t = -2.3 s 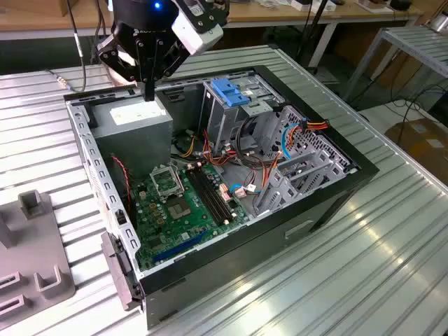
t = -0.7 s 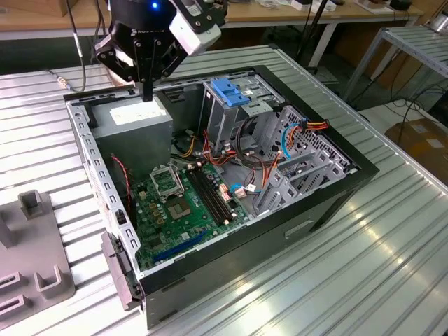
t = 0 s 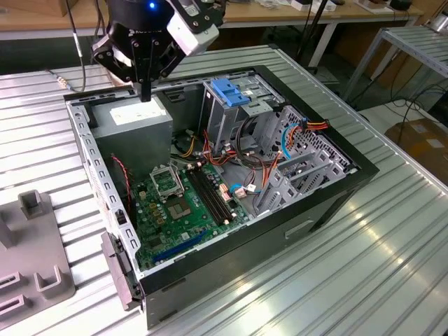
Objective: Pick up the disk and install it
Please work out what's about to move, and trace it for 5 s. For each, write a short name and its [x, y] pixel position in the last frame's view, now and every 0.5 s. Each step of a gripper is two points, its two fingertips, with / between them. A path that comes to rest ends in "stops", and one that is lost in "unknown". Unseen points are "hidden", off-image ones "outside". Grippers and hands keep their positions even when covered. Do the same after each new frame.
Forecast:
gripper: [146, 101]/[146, 101] [145, 102]/[144, 102] [143, 102]/[142, 102] [141, 102]/[141, 102] [140, 103]/[140, 103] [139, 103]/[138, 103] [137, 103]/[137, 103] [136, 103]/[136, 103] [135, 104]/[135, 104] [133, 104]/[133, 104] [129, 105]/[128, 105]

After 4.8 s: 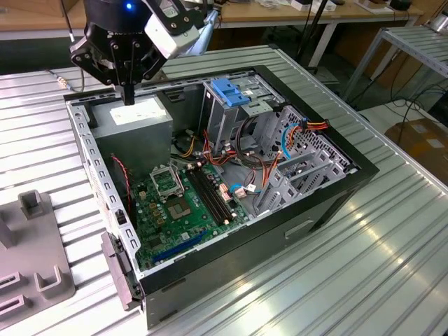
gripper: [131, 105]/[131, 105] [125, 106]/[125, 106] [121, 107]/[121, 107] [116, 108]/[116, 108] [109, 109]/[109, 109] [100, 112]/[99, 112] [89, 114]/[89, 114] [79, 116]/[79, 116] [69, 118]/[69, 118] [60, 120]/[60, 120] [50, 123]/[50, 123]

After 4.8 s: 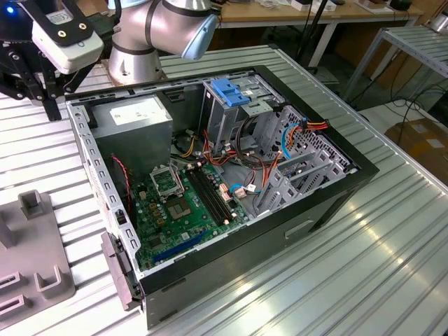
gripper: [55, 121]/[55, 121] [43, 124]/[43, 124] [33, 126]/[33, 126] [21, 128]/[21, 128] [10, 131]/[10, 131] outside outside outside outside outside outside

